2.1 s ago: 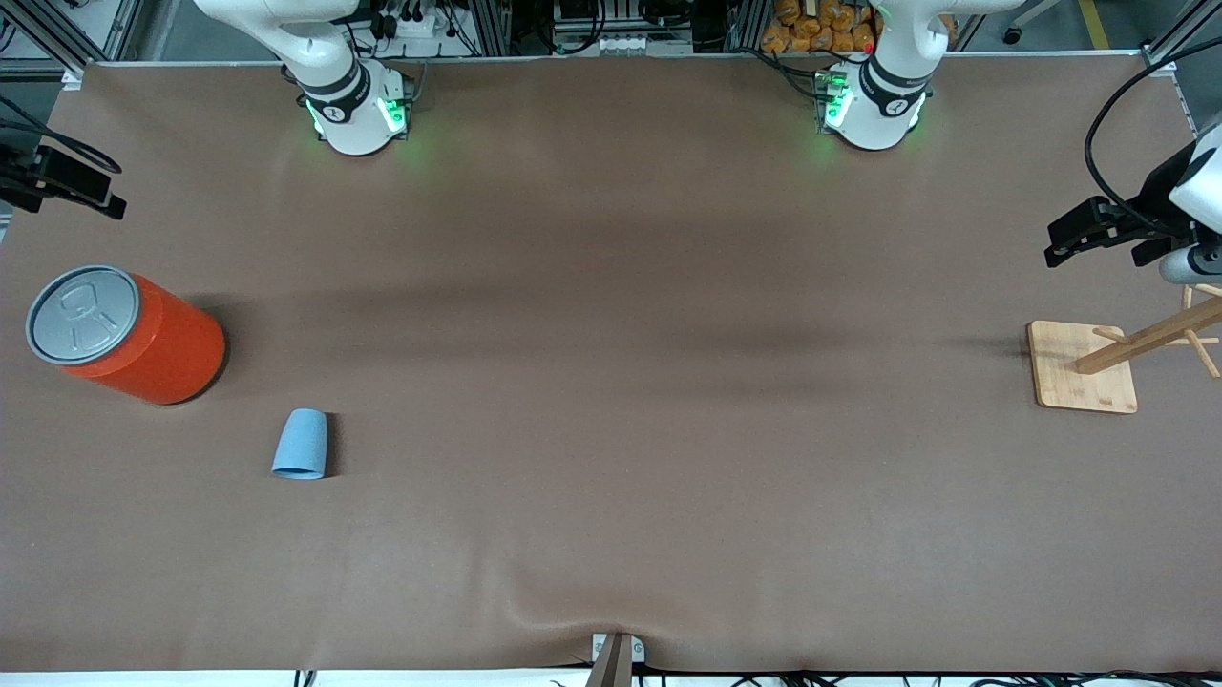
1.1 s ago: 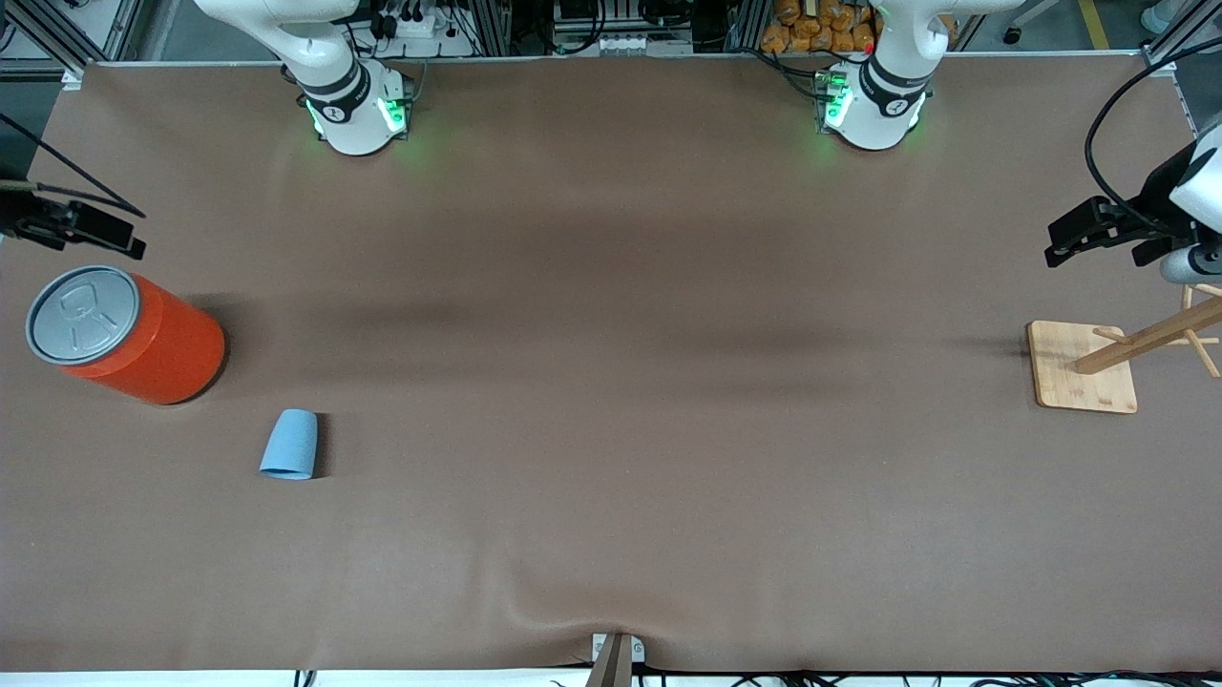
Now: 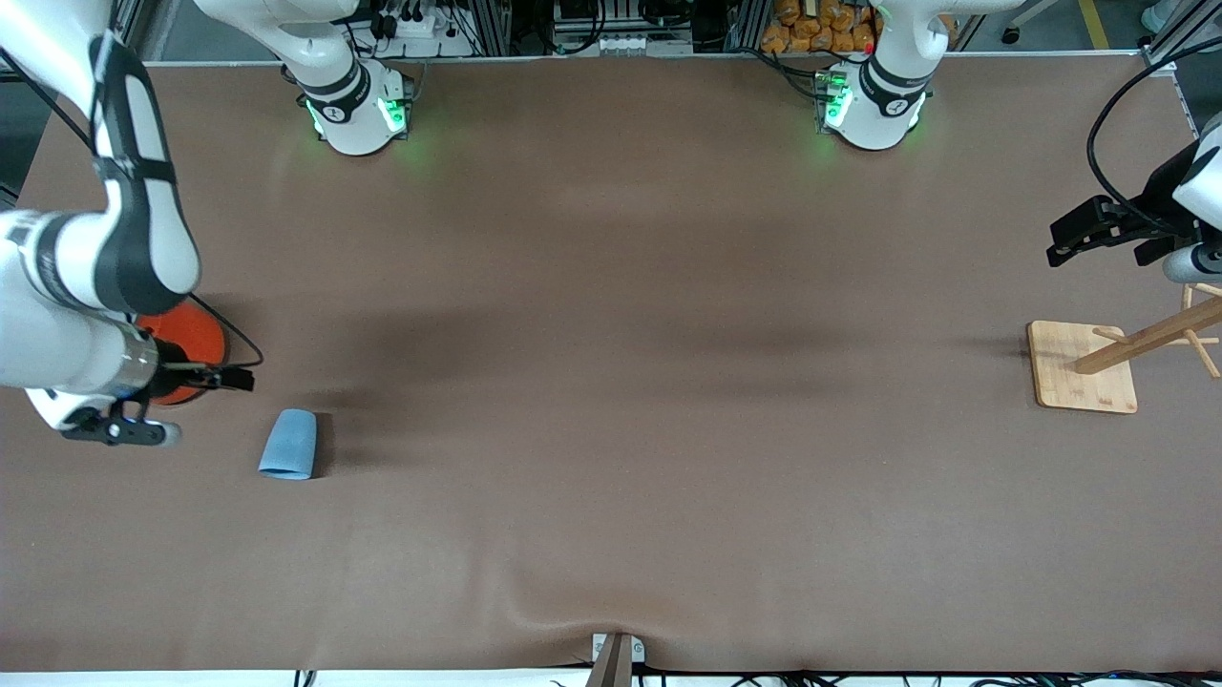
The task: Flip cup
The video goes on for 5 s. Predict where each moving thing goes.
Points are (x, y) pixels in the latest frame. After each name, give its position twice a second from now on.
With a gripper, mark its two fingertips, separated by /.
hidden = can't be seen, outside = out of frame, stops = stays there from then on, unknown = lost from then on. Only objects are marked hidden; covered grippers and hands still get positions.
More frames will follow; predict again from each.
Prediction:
light blue cup: (288, 445) (288, 445) (290, 445) (312, 455) (334, 465) (491, 424) (597, 355) (605, 366) (603, 353) (601, 341) (600, 335)
robot's left gripper: (1053, 261)/(1134, 259) (1052, 259)/(1133, 257) (1052, 259)/(1132, 257) (1051, 259)/(1132, 257) (1047, 258)/(1128, 257) (1040, 258)/(1119, 258) (1035, 258)/(1113, 259) (1033, 258)/(1111, 259) (998, 261)/(1069, 265) (891, 283)/(940, 292) (788, 298)/(830, 305)
robot's right gripper: (189, 381)/(247, 385) (229, 440)/(283, 436) (266, 456)/(317, 451) (284, 460)/(326, 451) (316, 482)/(350, 450) (483, 449)/(492, 405) (613, 372)/(609, 334) (606, 388)/(603, 342) (574, 368)/(574, 316) (407, 402)/(435, 346) (205, 386)/(264, 341)

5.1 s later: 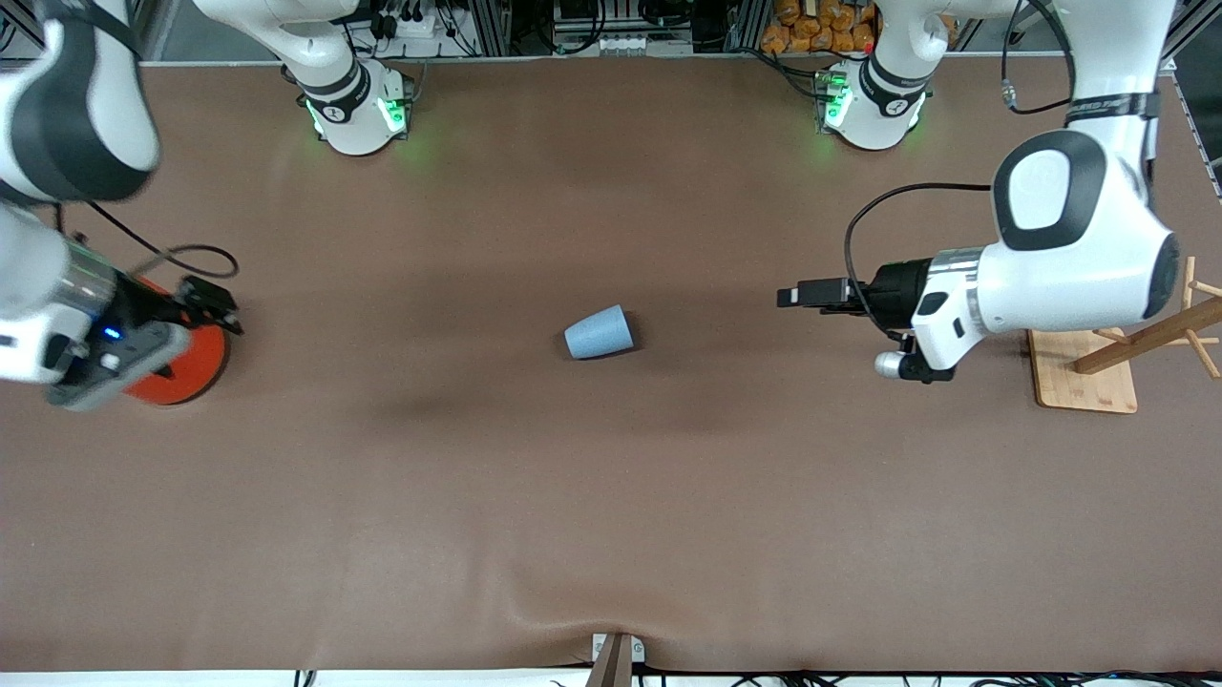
light blue cup: (600, 334) (596, 326) (594, 319) (592, 315) (592, 313) (591, 314) (589, 315) (585, 320) (605, 333) (697, 336) (775, 338)
robot's left gripper: (778, 300)/(818, 306) (703, 311)/(736, 311) (658, 314)/(683, 308) (621, 307)/(642, 299) (608, 315)/(627, 306) (592, 312)/(612, 302) (589, 317)/(600, 313) (586, 324)/(588, 324) (597, 337)/(599, 337) (688, 340)/(691, 340) (802, 348)/(805, 348)
robot's right gripper: (173, 371)/(237, 331) (95, 263)/(167, 252) (56, 243)/(127, 240) (39, 234)/(112, 236) (26, 219)/(101, 224) (23, 225)/(98, 230) (39, 229)/(113, 237) stops

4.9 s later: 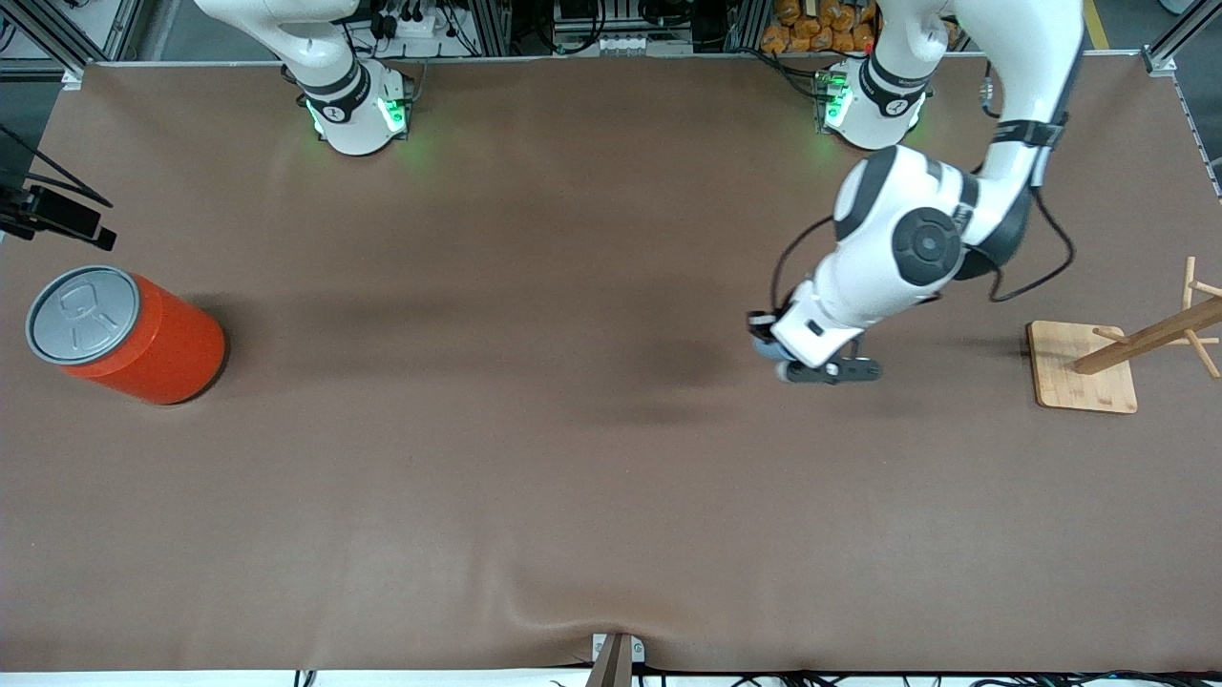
light blue cup: (775, 338) hidden hidden hidden (903, 359) stops
robot's left gripper: (764, 339)/(768, 339) (864, 361)/(867, 360) (894, 365)/(897, 364) (882, 373)/(897, 371) (872, 377)/(925, 371) (886, 366)/(948, 358) (915, 367)/(983, 357) (945, 317)/(1020, 307) (1028, 175)/(1112, 169) (1026, 213)/(1106, 207) (1037, 229)/(1117, 223)

